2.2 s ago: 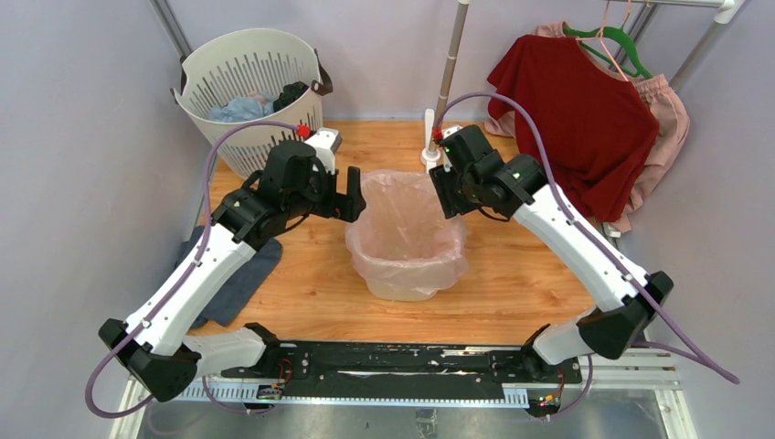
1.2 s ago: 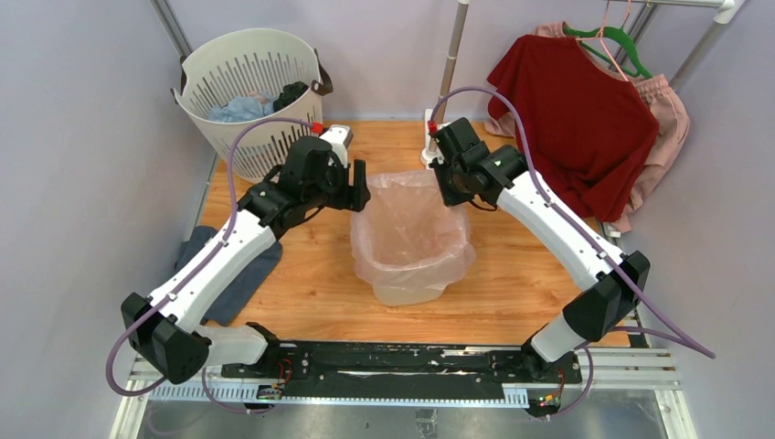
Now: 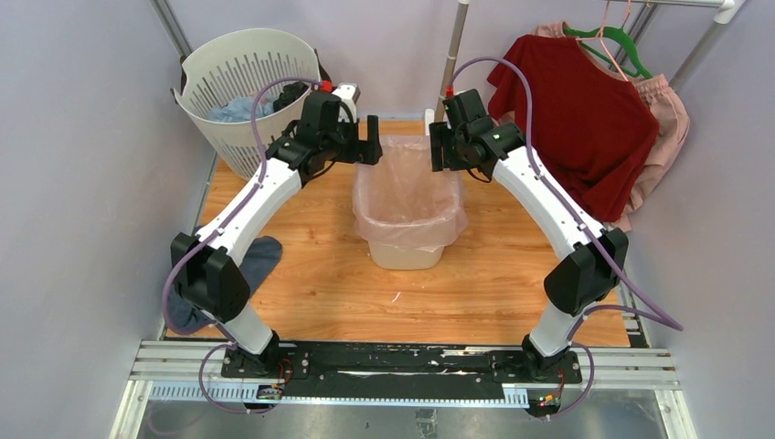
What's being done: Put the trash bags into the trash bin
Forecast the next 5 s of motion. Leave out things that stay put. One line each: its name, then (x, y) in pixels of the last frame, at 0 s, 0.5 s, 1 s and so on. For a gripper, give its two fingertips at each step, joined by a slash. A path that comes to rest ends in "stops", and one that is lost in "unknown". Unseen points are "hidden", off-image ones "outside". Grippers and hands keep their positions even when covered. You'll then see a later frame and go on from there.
robot's left gripper: (347, 147)/(381, 151) (337, 134)/(373, 139) (292, 173)/(326, 170) (314, 216)/(339, 211) (324, 217)/(347, 212) (327, 217)/(349, 212) (331, 224)/(353, 219) (333, 223)/(355, 219) (334, 217)/(349, 214) (349, 225)/(356, 224) (357, 220)/(364, 219)
robot's right gripper: (437, 164)/(464, 161) (435, 149)/(469, 146) (494, 182)/(497, 182) (459, 221)/(460, 222) (455, 225)/(456, 225) (453, 218)/(453, 218) (453, 229)/(453, 229) stops

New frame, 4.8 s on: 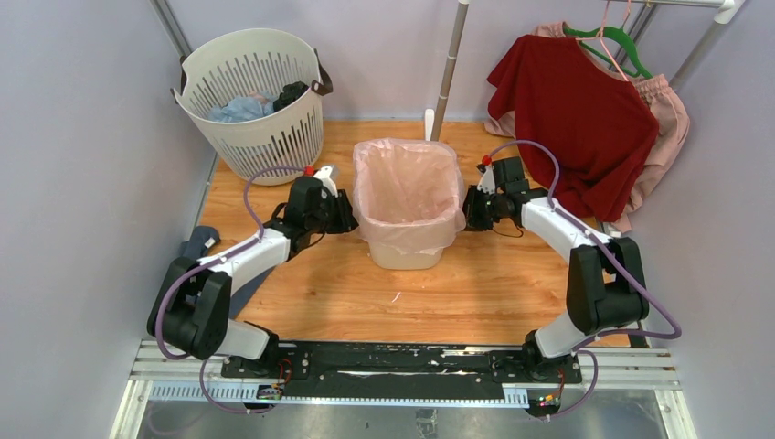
robot's left gripper: (355, 220)/(362, 220) (362, 226)/(368, 226) (362, 225)/(368, 225) (356, 225)/(368, 224) (324, 200)/(358, 201) (314, 185)/(349, 187) (328, 156)/(361, 162) (332, 163)/(365, 170) (334, 162)/(367, 170) (334, 164)/(367, 170) (335, 173)/(368, 179)
robot's right gripper: (451, 227)/(451, 227) (450, 230)/(450, 230) (449, 232)/(449, 232) (449, 234)/(451, 234) (450, 206)/(475, 211) (480, 189)/(480, 189) (443, 164)/(445, 164) (406, 197)/(406, 197) (421, 169)/(428, 165) (456, 176)/(462, 175) (454, 181)/(460, 179)

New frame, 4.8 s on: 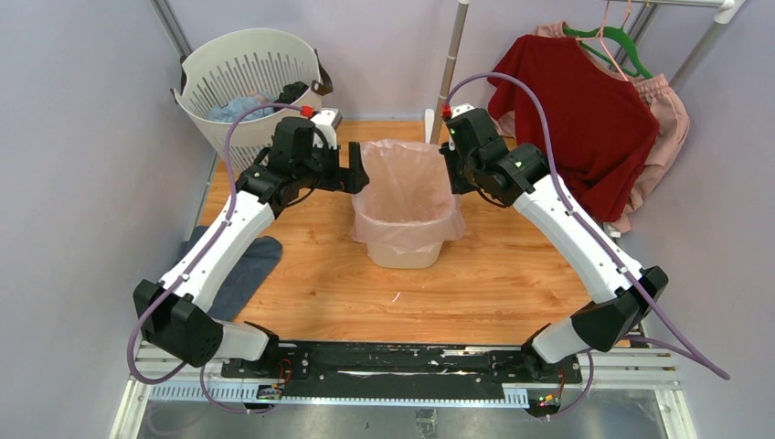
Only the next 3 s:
robot's left gripper: (335, 173)/(368, 179) (334, 172)/(367, 178) (313, 154)/(349, 161) (267, 202)/(306, 201) (275, 214)/(312, 211) (260, 200)/(296, 198) (260, 202)/(296, 202)
robot's right gripper: (454, 181)/(460, 179) (453, 181)/(461, 179) (453, 163)/(490, 155) (510, 206)/(550, 205) (510, 232)/(545, 237) (524, 220)/(558, 227) (520, 225)/(554, 231)

